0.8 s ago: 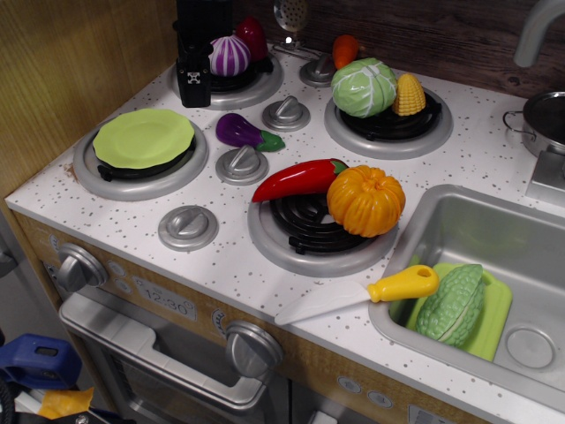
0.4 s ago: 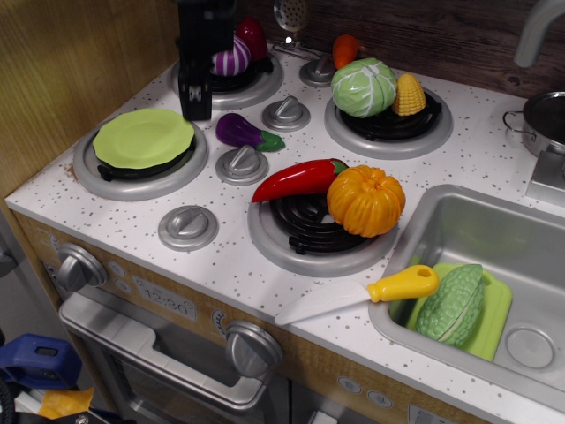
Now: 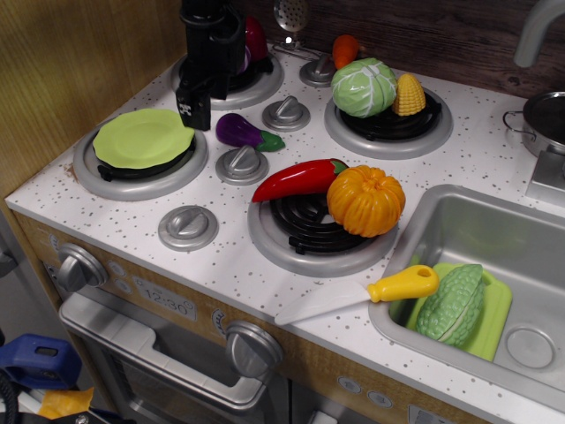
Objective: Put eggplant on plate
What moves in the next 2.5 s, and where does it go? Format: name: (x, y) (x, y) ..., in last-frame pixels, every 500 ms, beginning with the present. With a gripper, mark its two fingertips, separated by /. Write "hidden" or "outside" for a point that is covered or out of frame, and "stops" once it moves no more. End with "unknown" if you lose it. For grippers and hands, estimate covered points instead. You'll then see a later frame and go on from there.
black robot gripper: (201, 130)/(222, 98) (215, 123)/(246, 91) (222, 133)/(257, 104) (222, 146)/(258, 120) (222, 147)/(254, 125) (222, 146)/(252, 125)

